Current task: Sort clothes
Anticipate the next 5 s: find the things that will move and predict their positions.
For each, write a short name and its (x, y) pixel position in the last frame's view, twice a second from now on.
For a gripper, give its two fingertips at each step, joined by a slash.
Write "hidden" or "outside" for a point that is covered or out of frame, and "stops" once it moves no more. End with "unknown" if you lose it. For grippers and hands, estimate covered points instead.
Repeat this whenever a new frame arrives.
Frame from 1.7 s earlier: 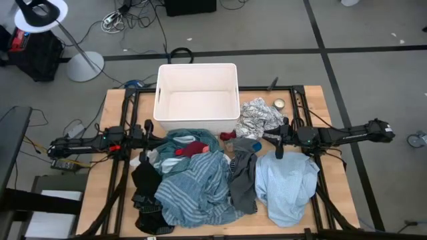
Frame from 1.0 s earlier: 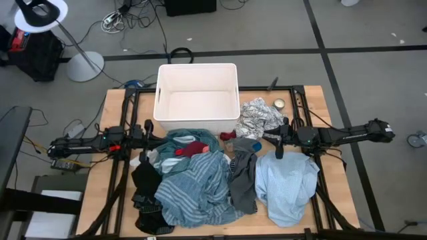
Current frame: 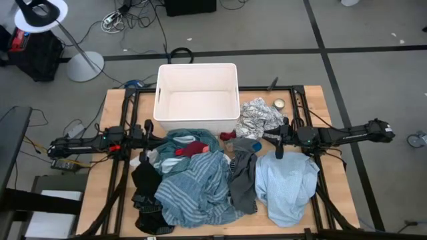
robot's right gripper: (262, 137)/(264, 132) (262, 137)/(264, 132) (262, 137)/(264, 132) (262, 137)/(264, 132) (262, 137)/(264, 132) (262, 133)/(264, 128) (261, 132)/(263, 127) (256, 142)/(257, 135) (253, 146)/(253, 141) (256, 142)/(256, 142) (260, 139)/(260, 137)

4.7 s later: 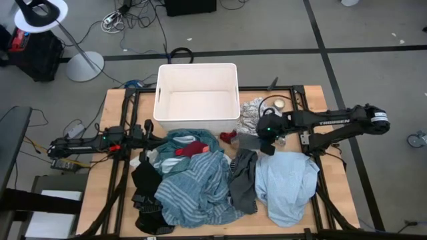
gray sock with blue toe: (248, 141) (247, 142) (246, 142) (246, 143) (245, 133) (242, 123) (232, 112) (221, 102) (213, 94) (220, 99) (216, 112)
robot's right gripper: (260, 138)/(260, 138) (260, 140)/(261, 136) (253, 143)/(253, 138) (249, 141)/(249, 141) (245, 132)/(245, 132) (246, 115)/(246, 115) (229, 93)/(229, 93) (212, 93)/(213, 91) (213, 91)/(215, 85) (219, 99)/(222, 94) (220, 98)/(222, 93)

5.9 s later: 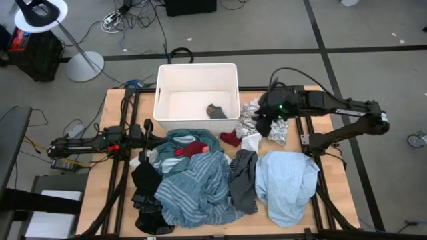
light blue shirt: (286, 185) (286, 185) (286, 185) (286, 185) (286, 185) (285, 184) (281, 181) (271, 170) (257, 147) (239, 114) (218, 83)
robot's right gripper: (252, 119)/(255, 114) (257, 133)/(260, 128) (263, 146)/(268, 139) (277, 164)/(282, 156) (280, 172)/(283, 163) (278, 170)/(281, 164) (273, 164)/(273, 164) (268, 152)/(268, 151) (259, 132)/(260, 131) (249, 94)/(250, 93) (227, 61)/(227, 59)

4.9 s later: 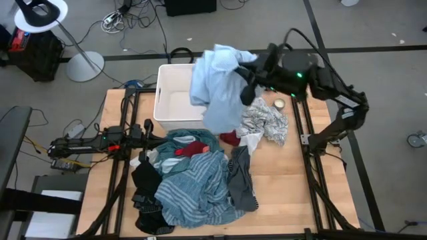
light blue shirt: (222, 85) (201, 75) (204, 90) (206, 101) stops
robot's left gripper: (167, 141)/(167, 141) (167, 141)/(167, 141) (167, 141)/(167, 141) (167, 141)/(167, 141) (167, 141)/(167, 141) (167, 140)/(167, 140) (166, 144)/(166, 144) (171, 153)/(171, 153) (180, 157)/(180, 158) (183, 151)/(183, 159) (190, 159)/(190, 167)
robot's right gripper: (233, 65)/(233, 64) (207, 52)/(208, 51) (202, 75)/(202, 74) (201, 95)/(204, 90) (205, 88)/(209, 81) (230, 94)/(233, 85) (253, 105)/(257, 95) (260, 129)/(265, 121) (252, 138)/(255, 131) stops

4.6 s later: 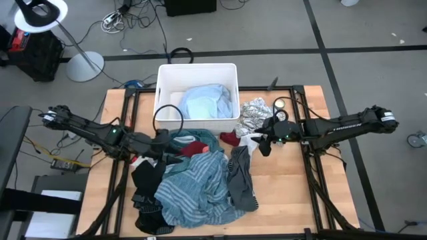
teal striped garment: (198, 192) (198, 192) (198, 192) (198, 192) (199, 187) (200, 168) (196, 139) (191, 108) (192, 129) (193, 135) (192, 137)
robot's left gripper: (184, 154)/(183, 161) (193, 160)/(193, 168) (204, 163)/(204, 170) (205, 168)/(205, 170) (203, 154)/(203, 154) (195, 117)/(195, 117) (164, 41)/(164, 41) (165, 11)/(165, 11) (192, 57)/(192, 58) (186, 55)/(191, 61) (182, 88)/(185, 95)

